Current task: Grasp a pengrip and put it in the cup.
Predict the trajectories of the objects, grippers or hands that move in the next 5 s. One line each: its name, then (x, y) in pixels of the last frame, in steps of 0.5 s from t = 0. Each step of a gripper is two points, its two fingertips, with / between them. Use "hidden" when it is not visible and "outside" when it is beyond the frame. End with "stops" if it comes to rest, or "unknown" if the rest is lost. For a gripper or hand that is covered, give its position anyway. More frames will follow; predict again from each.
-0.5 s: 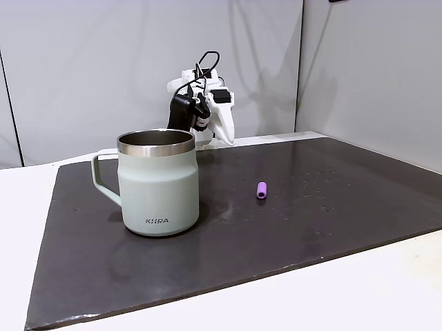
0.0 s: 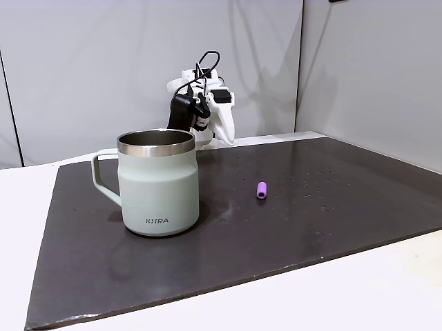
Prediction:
purple pen grip: (262, 190) (262, 190) (262, 190) (262, 190) (262, 190) (262, 190) (262, 190) (252, 189) (243, 186) (232, 149) (198, 94)
white robot gripper: (229, 145)/(232, 144) (238, 144)/(241, 142) (247, 143)/(250, 140) (247, 154)/(251, 151) (244, 166)/(253, 163) (245, 174)/(268, 171) (242, 187)/(272, 184) (241, 194)/(258, 192) (238, 192)/(246, 190) (230, 153)/(235, 150) (191, 95)/(197, 92)

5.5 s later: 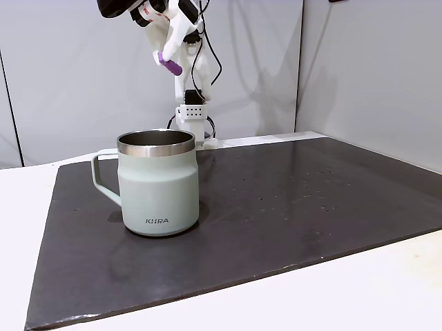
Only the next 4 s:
purple pen grip: (171, 65) (145, 103) (140, 99) (135, 99) (135, 106) (132, 99) (132, 98) (149, 110) hidden
white robot gripper: (159, 63)/(165, 59) (133, 103)/(139, 99) (127, 99)/(133, 96) (122, 100)/(127, 96) (122, 106)/(127, 104) (118, 100)/(124, 96) (117, 98)/(123, 94) (137, 113)/(150, 103) (139, 116)/(162, 99)

